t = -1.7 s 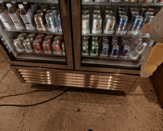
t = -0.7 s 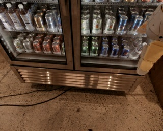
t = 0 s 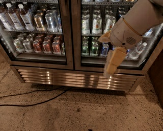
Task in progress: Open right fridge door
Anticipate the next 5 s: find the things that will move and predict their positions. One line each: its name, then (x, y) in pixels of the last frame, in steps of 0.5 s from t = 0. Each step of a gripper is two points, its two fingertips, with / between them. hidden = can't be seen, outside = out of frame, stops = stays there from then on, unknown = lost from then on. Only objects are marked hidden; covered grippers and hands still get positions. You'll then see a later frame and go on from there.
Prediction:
steel-framed glass fridge door: (116, 36) (116, 36) (116, 36) (116, 36) (116, 36) (116, 36) (116, 36) (116, 36) (117, 38) (117, 41) (117, 45)
robot gripper with yellow fingers: (99, 40)/(106, 76) (88, 43)/(98, 79) (87, 43)/(97, 79) (89, 43)/(100, 78) (92, 42)/(102, 76) (90, 32)/(102, 69) (89, 25)/(100, 64) (91, 24)/(95, 64) (92, 23)/(93, 63) stops

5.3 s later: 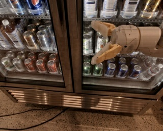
steel-framed glass fridge door: (117, 48) (120, 51) (122, 54) (113, 50) (123, 54) (129, 60) (129, 60) (129, 60) (129, 59) (128, 58) (126, 56)
robot gripper with yellow fingers: (92, 24)/(92, 63) (94, 26)/(93, 63) (96, 28)/(93, 63) (92, 29)/(92, 71) (92, 29)/(91, 73) (96, 29)/(92, 70) (96, 29)/(88, 65) (96, 29)/(84, 52) (95, 29)/(85, 46) (92, 32)/(86, 44) (86, 42)/(86, 45)

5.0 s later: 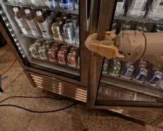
steel-framed glass fridge door: (126, 56) (125, 53) (116, 49) (80, 48) (70, 48) (73, 48) (74, 49) (73, 49) (73, 49) (76, 49) (84, 49)
robot gripper with yellow fingers: (86, 42)/(86, 45) (86, 43)/(85, 46) (83, 51)/(82, 53) (84, 49)/(83, 51) (84, 50)/(83, 52) (83, 52)/(82, 54) (84, 63)/(83, 65) (81, 73)/(80, 75) (76, 87)/(75, 89) (75, 93)/(74, 96) (74, 101)/(74, 103)

